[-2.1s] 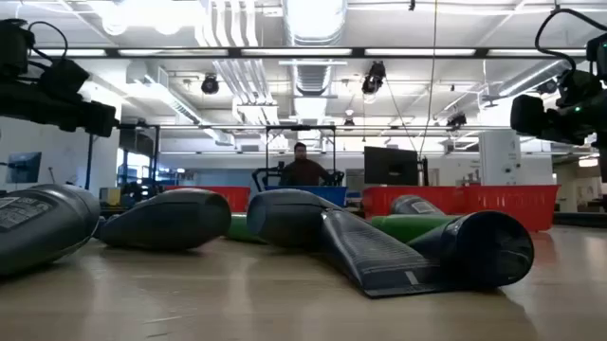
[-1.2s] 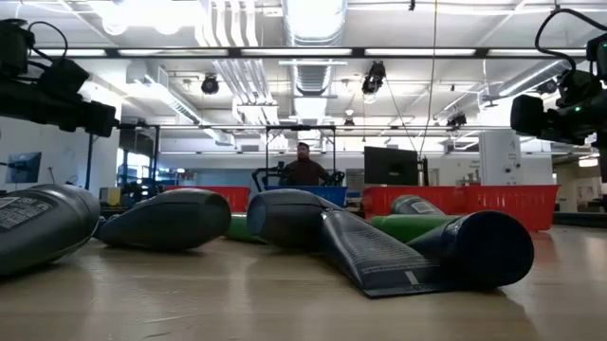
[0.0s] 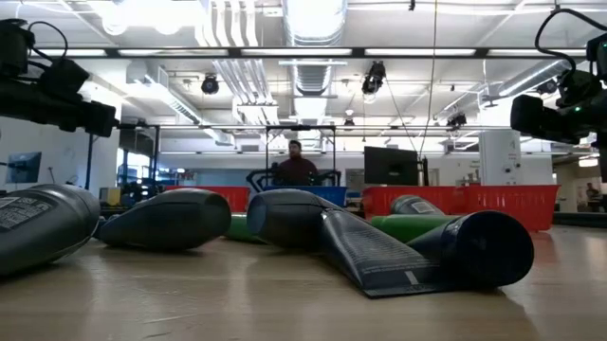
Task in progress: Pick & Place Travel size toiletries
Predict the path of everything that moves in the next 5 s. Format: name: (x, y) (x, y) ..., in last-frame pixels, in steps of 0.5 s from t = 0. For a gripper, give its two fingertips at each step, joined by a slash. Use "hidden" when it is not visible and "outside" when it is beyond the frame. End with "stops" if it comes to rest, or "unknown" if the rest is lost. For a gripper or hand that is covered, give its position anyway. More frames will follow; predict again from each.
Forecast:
robot's right gripper: (523, 135)/(533, 137) (525, 133)/(531, 134) (525, 133)/(531, 134) (509, 132)/(515, 141) (488, 85)/(488, 100) (474, 75)/(473, 91) (447, 116)/(463, 138) (445, 124)/(475, 151) (435, 164)/(470, 185) (400, 252)/(442, 247) (427, 241)/(442, 236)

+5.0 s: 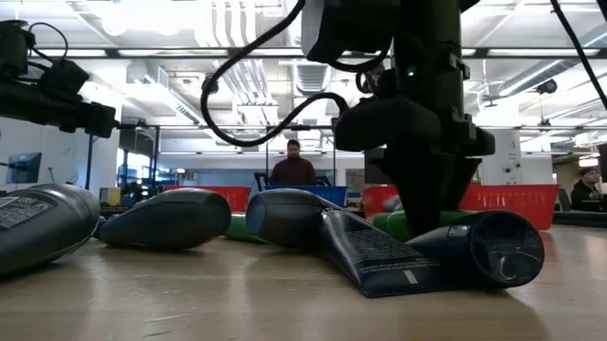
green bottle: (426, 226) (486, 96) (502, 170) hidden hidden hidden hidden hidden hidden hidden hidden
disposable razor: (142, 230) (142, 230) (142, 230) (142, 230) (142, 230) (142, 230) (142, 230) (142, 230) (142, 230) (142, 230) (158, 201)
robot's left gripper: (107, 121)/(114, 124) (107, 122)/(114, 125) (107, 123)/(114, 125) (100, 111)/(108, 115) (109, 90)/(113, 81) (165, 77)/(168, 67) (181, 110)/(176, 100) (151, 160)/(147, 151) (98, 166)/(80, 154) (106, 202)/(71, 189) (104, 246)/(80, 247)
robot's right gripper: (429, 238)/(442, 234) (472, 116)/(489, 116) (480, 178)/(511, 178) (461, 172)/(503, 173) (456, 170)/(498, 171) (455, 170)/(492, 172) (453, 170)/(494, 172) (458, 170)/(492, 172) stops

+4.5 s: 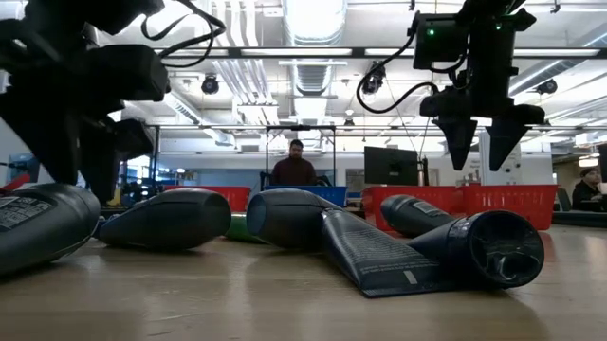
dark gray labeled bottle: (419, 217) (419, 217) (419, 217) (419, 217) (419, 217) (419, 217) (420, 217) (424, 207) (427, 193) hidden hidden
disposable razor: (142, 230) (158, 201) (173, 172) (191, 162) (208, 178) hidden hidden hidden hidden hidden hidden
robot's left gripper: (106, 202)/(71, 189) (104, 246)/(80, 247) (92, 225)/(88, 224) (189, 150)/(192, 148) (195, 194)/(204, 190) (212, 148)/(224, 136) (181, 116)/(184, 105) (160, 106)/(159, 95) (160, 104)/(159, 93) (159, 110)/(162, 98) (122, 133)/(104, 115)
robot's right gripper: (459, 171)/(493, 171) (460, 171)/(493, 171) (461, 172)/(492, 172) (462, 171)/(492, 172) (462, 171)/(495, 173) (441, 150)/(478, 167) (388, 172)/(437, 188) (394, 231)/(430, 233) (389, 135)/(416, 145) (389, 189)/(415, 195) (377, 160)/(414, 171)

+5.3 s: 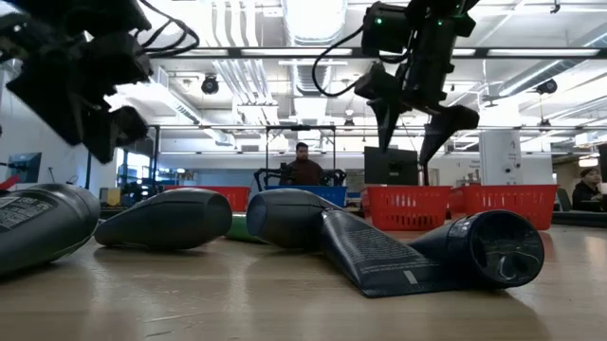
disposable razor: hidden hidden hidden hidden (219, 138) (226, 147) (240, 162) hidden hidden hidden hidden
robot's left gripper: (107, 164)/(79, 149) (126, 208)/(92, 208) (116, 240)/(82, 244) (99, 236)/(96, 236) (188, 154)/(189, 153) (227, 152)/(229, 150) (242, 163)/(244, 162) (227, 175)/(229, 174) (204, 196)/(208, 194) (221, 174)/(233, 162) (183, 173)/(152, 169)
robot's right gripper: (384, 154)/(422, 166) (392, 156)/(421, 165) (392, 157)/(421, 165) (393, 156)/(422, 164) (394, 144)/(419, 152) (391, 143)/(419, 152) (390, 143)/(415, 151) (390, 143)/(417, 152) (389, 143)/(418, 151) (391, 144)/(418, 151) (402, 148)/(431, 154)

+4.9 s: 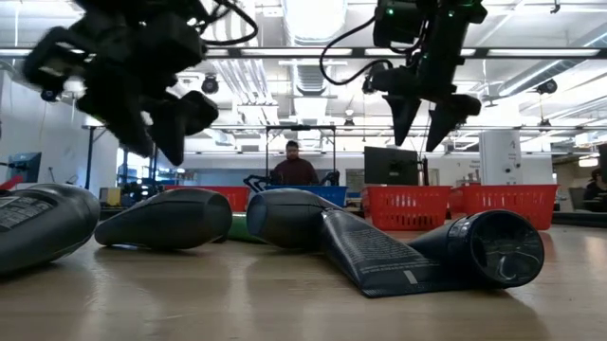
disposable razor: hidden hidden (135, 202) (176, 164) hidden hidden hidden hidden hidden hidden hidden
robot's left gripper: (181, 165)/(152, 160) (184, 239)/(157, 243) (173, 243)/(171, 243) (196, 144)/(198, 143) (208, 180)/(210, 179) (212, 182)/(228, 172) (162, 140)/(139, 121) (108, 162)/(50, 163) (110, 132)/(4, 142) (96, 195)/outside (79, 237)/outside
robot's right gripper: (399, 147)/(429, 153) (403, 148)/(431, 153) (407, 150)/(432, 154) (409, 151)/(432, 154) (406, 150)/(432, 154) (404, 148)/(433, 154) (408, 141)/(435, 151) (415, 134)/(442, 147) (439, 150)/(468, 161) stops

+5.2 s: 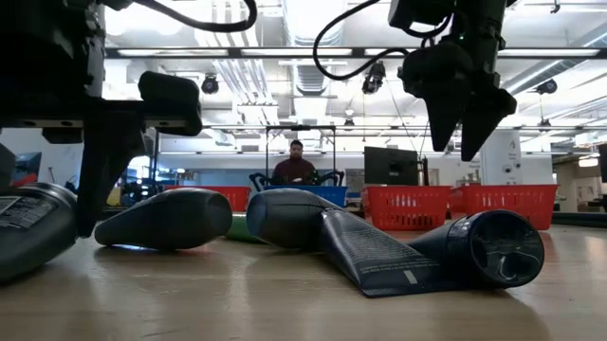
dark gray labeled bottle: (22, 233) (51, 181) (205, 99) (278, 66) (316, 74) (322, 70) (322, 71) (322, 74) (336, 96) (378, 136) (393, 158)
robot's left gripper: (73, 238)/outside (101, 192)/(11, 197) (204, 108)/(185, 112) (279, 69)/(280, 70) (302, 84)/(305, 87) (310, 79)/(314, 82) (310, 83)/(314, 85) (309, 86)/(313, 88) (302, 95)/(306, 98) (239, 111)/(247, 117) (212, 110)/(221, 114)
robot's right gripper: (439, 151)/(466, 161) (440, 148)/(465, 159) (378, 65)/(409, 105) (329, 21)/(352, 70) (323, 30)/(348, 79) (323, 55)/(341, 90) (317, 52)/(333, 84) (320, 57)/(332, 79) (336, 85)/(346, 100) (389, 124)/(403, 129) (388, 162)/(405, 166)

